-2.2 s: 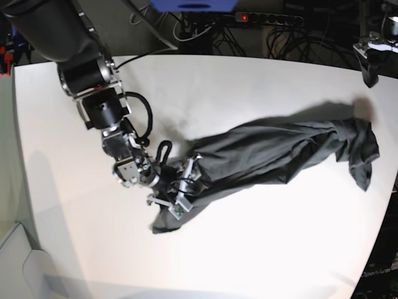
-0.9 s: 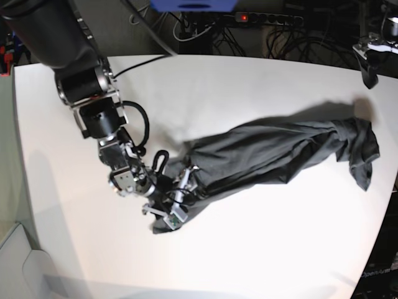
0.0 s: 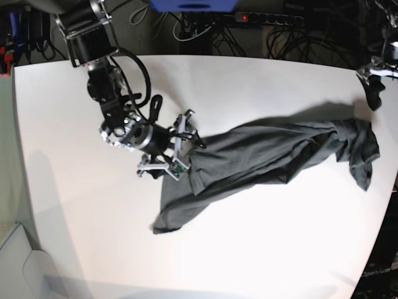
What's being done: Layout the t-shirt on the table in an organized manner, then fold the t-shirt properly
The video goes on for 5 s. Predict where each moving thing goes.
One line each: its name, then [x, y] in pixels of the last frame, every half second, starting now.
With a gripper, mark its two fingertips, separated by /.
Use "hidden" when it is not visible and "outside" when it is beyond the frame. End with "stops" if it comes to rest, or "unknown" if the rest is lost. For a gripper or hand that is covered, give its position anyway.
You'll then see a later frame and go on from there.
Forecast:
dark grey t-shirt: [267, 159] [267, 159] [267, 159] [267, 159] [267, 159] [265, 163] [244, 174] [244, 172] [248, 169] [256, 167] [256, 167]
robot's left gripper: outside/[371, 109] [392, 122]/[361, 133] [390, 112]/[359, 122] [390, 106]/[359, 115] [395, 103]/[363, 113] [395, 103]/[363, 113] outside/[368, 124] outside/[381, 110] outside/[380, 101] outside/[365, 106] [347, 91]/[315, 97]
robot's right gripper: [203, 149]/[185, 168] [195, 135]/[176, 153] [210, 133]/[191, 149] [204, 143]/[185, 157] [208, 148]/[188, 162] [198, 173]/[196, 175] [173, 241]/[170, 242] outside outside [217, 267]/[199, 275] [181, 206]/[163, 216]

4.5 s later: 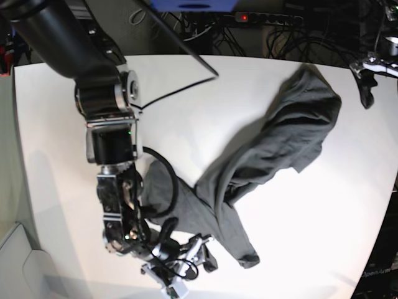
dark grey t-shirt: [256, 167] [256, 167] [256, 167] [256, 167] [256, 167] [255, 168] [256, 189] [262, 187] [267, 185] [271, 184] [271, 184]
robot's left gripper: outside/[365, 106] [347, 91]/[315, 97] [325, 86]/[293, 90] [321, 77]/[291, 82] [308, 89]/[278, 94] [293, 107]/[291, 107] [349, 184]/[349, 184] [355, 191]/[351, 197] [383, 160]/[370, 185] [394, 121]/[383, 147] [394, 111]/[381, 136]
robot's right gripper: [217, 267]/[199, 275] [181, 206]/[163, 216] [172, 183]/[155, 194] [173, 178]/[155, 189] [173, 155]/[156, 165] [170, 150]/[153, 160] [167, 150]/[150, 161] [167, 143]/[151, 153] [175, 157]/[157, 168] [189, 159]/[172, 168] [192, 166]/[178, 172]

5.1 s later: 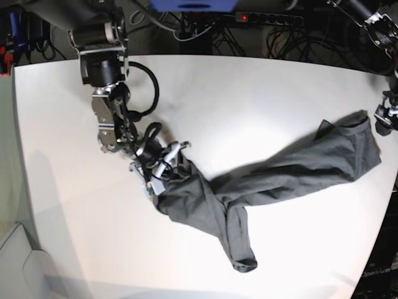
dark grey t-shirt: [271, 184] [279, 181] [279, 185] [273, 187] [268, 189] [264, 190] stops
robot's left gripper: [395, 108]/[382, 133] [394, 97]/[388, 122] [397, 83]/[389, 106] outside/[389, 105] [388, 99]/[375, 121] [339, 112]/[314, 129] [327, 121]/[298, 134] [326, 127]/[298, 140] [327, 128]/[299, 141] [315, 130]/[306, 134] [314, 128]/[306, 132]
robot's right gripper: [189, 170]/[180, 172] [149, 214]/[147, 215] outside [164, 273]/[152, 275] [169, 206]/[147, 218] [181, 157]/[159, 170] [169, 144]/[146, 156] [162, 147]/[139, 158] [162, 146]/[139, 158] [162, 144]/[139, 156] [162, 141]/[139, 152]

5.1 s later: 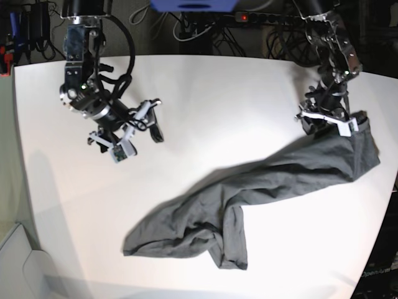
dark grey t-shirt: [262, 191] [262, 191] [262, 191] [262, 191] [263, 190] [262, 189] [260, 186] [265, 194] [270, 198] [278, 189] [284, 178]
robot's left gripper: [315, 125]/[307, 130] [331, 118]/[317, 130] [327, 126]/[317, 136] [324, 127]/[317, 135] [320, 128]/[319, 130] [322, 120]/[321, 121] [347, 148]/[347, 148] [390, 206]/[389, 207] [349, 156]/[349, 156] [340, 84]/[339, 84] [332, 62]/[331, 61]
robot's right gripper: [162, 141]/[139, 152] [162, 140]/[140, 151] [159, 140]/[137, 151] [159, 140]/[137, 151] [159, 140]/[137, 151] [159, 140]/[137, 151] [160, 139]/[137, 151] [160, 139]/[137, 151] [160, 141]/[137, 152] [161, 148]/[139, 160] [177, 140]/[155, 154]

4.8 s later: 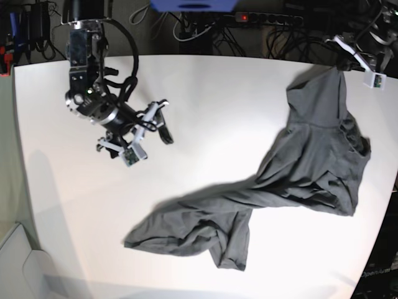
dark grey t-shirt: [282, 181] [286, 174] [288, 171] [289, 170] [289, 170] [289, 170] [299, 164] stops
robot's left gripper: [338, 68]/[337, 68] [327, 52]/[326, 52] [342, 46]/[307, 38] [347, 94]/[312, 89] [341, 145]/[324, 144] [330, 129]/[330, 129] [368, 100]/[368, 100] [369, 138]/[369, 138] [359, 147]/[332, 150] [336, 173]/[310, 173] [340, 168]/[313, 165]
robot's right gripper: [172, 142]/[150, 156] [175, 136]/[153, 150] [171, 126]/[150, 140] [166, 110]/[145, 124] [176, 113]/[155, 127] [171, 114]/[150, 128] [177, 121]/[156, 137] [189, 113]/[169, 131] [186, 109]/[166, 127] [182, 108]/[162, 126] [176, 108]/[157, 126]

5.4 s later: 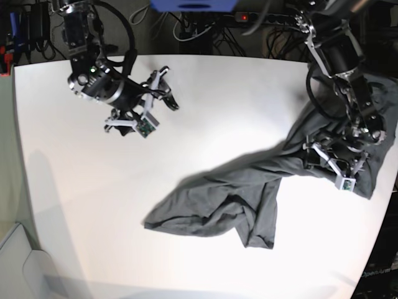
dark grey t-shirt: [302, 163] [302, 163] [303, 161] [300, 169] [292, 176] [289, 176] stops
robot's left gripper: [331, 171]/[304, 166] [330, 168]/[303, 163] [321, 156]/[311, 154] [328, 182]/[326, 182] [332, 222]/[330, 221] [328, 216]/[326, 215] [338, 206]/[325, 202] [340, 242]/[324, 240] [376, 193]/[358, 190] [323, 137]/[306, 134] [321, 129]/[304, 124]
robot's right gripper: [177, 109]/[157, 127] [176, 113]/[157, 131] [176, 114]/[156, 132] [176, 114]/[156, 132] [179, 112]/[159, 130] [259, 105]/[243, 125] [269, 114]/[267, 116] [268, 97]/[266, 99] [281, 126]/[279, 128] [271, 138]/[269, 140] [236, 145]/[235, 147]

